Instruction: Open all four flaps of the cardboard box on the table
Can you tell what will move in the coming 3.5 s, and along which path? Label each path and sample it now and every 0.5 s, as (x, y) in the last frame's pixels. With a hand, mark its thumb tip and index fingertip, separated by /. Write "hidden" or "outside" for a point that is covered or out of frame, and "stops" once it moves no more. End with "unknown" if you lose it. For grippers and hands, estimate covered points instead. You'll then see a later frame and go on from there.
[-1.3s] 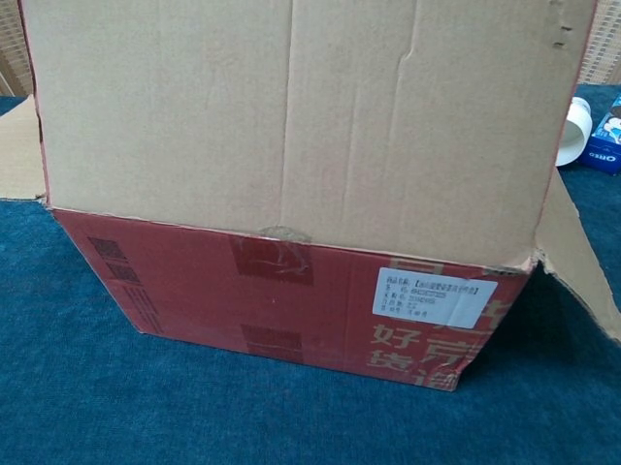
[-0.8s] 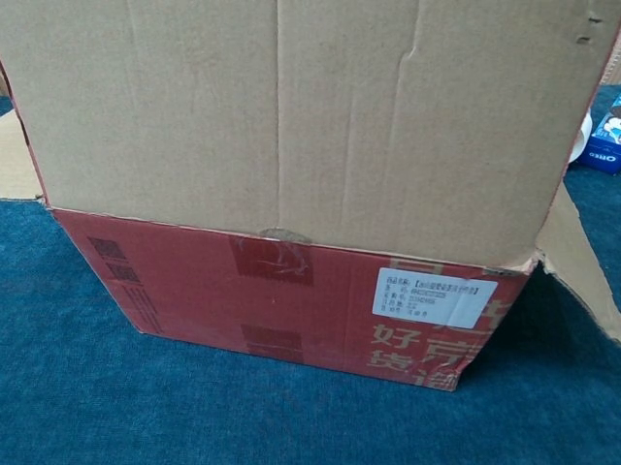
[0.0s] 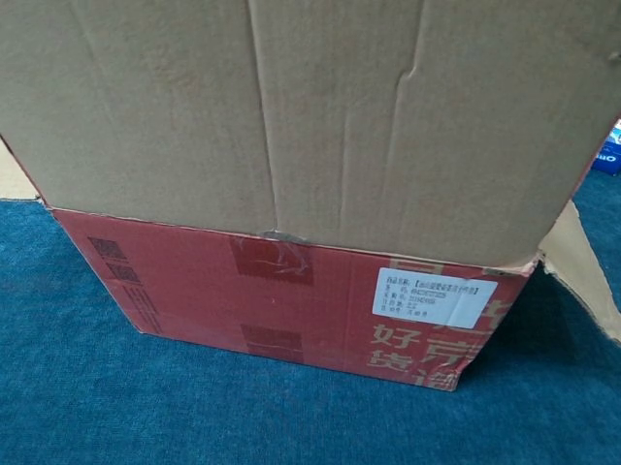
brown cardboard box flap: (299, 95) (297, 164) (285, 276) (269, 352) stops
black five-fingered robot hand: outside outside (366, 74)/(566, 126) (331, 80)/(492, 132) (296, 34)/(415, 69) outside outside outside

